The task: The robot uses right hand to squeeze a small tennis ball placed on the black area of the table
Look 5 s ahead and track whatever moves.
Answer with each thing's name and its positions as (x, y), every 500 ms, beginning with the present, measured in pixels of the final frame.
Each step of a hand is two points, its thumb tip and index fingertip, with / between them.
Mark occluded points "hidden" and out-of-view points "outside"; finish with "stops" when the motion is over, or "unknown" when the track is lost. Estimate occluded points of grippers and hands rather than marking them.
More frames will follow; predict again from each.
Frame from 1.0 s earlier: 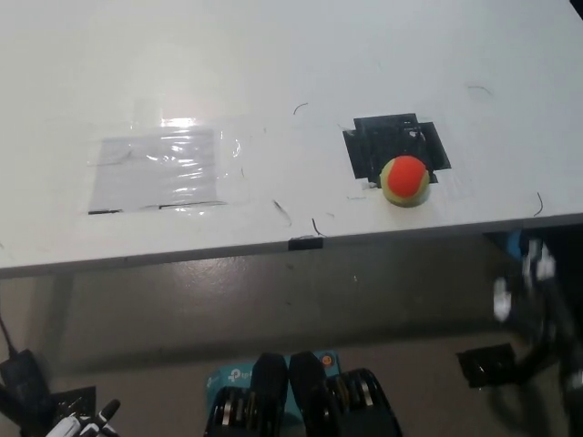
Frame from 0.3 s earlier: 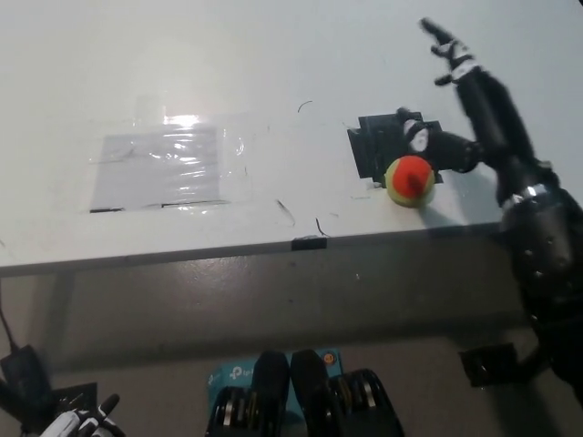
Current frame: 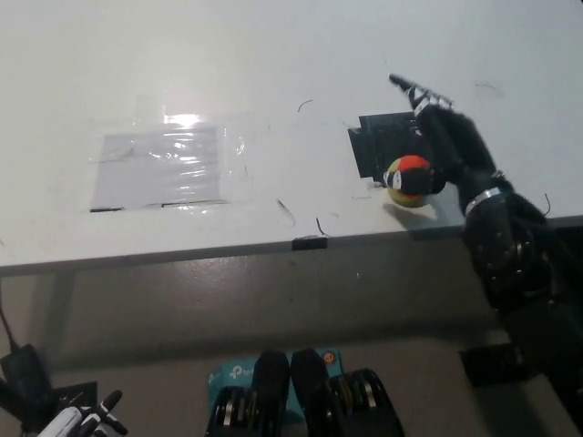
orange and yellow tennis ball: (408, 181) (408, 181) (389, 166) (362, 174) (415, 144) (505, 96) (511, 146) (516, 162) (456, 127) (410, 158) (403, 183)
right robot hand: (383, 179)/(391, 77) (385, 207)/(409, 145) (369, 179)/(391, 127) (344, 188)/(348, 148) (397, 168)/(409, 113) (476, 90)/(513, 56) (487, 134)/(523, 107) (492, 150)/(528, 125) (435, 139)/(452, 91) (393, 176)/(402, 128) (389, 200)/(390, 150)
left robot hand: (118, 393)/(126, 432) (120, 389)/(123, 433) (124, 383)/(130, 419) (123, 393)/(129, 424) (117, 401)/(122, 435) (113, 417)/(115, 435) (113, 415)/(116, 435) (113, 415)/(116, 435) (114, 413)/(118, 435) (114, 405)/(121, 427) (116, 397)/(123, 422)

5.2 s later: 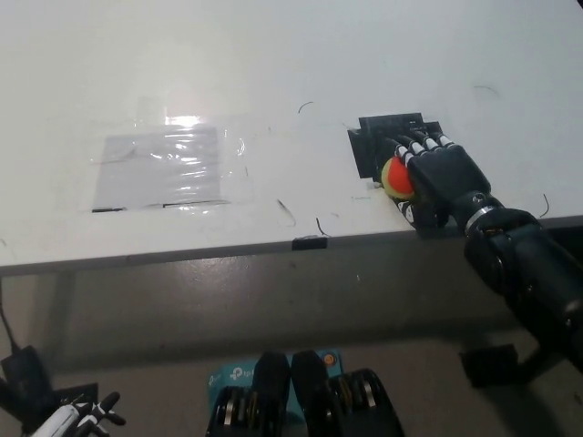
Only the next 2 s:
orange and yellow tennis ball: (405, 178) (410, 176) (423, 157) (426, 135) (427, 137)
right robot hand: (393, 198)/(387, 140) (396, 196)/(399, 137) (391, 190)/(396, 112) (418, 200)/(440, 114) (509, 199)/(543, 138)

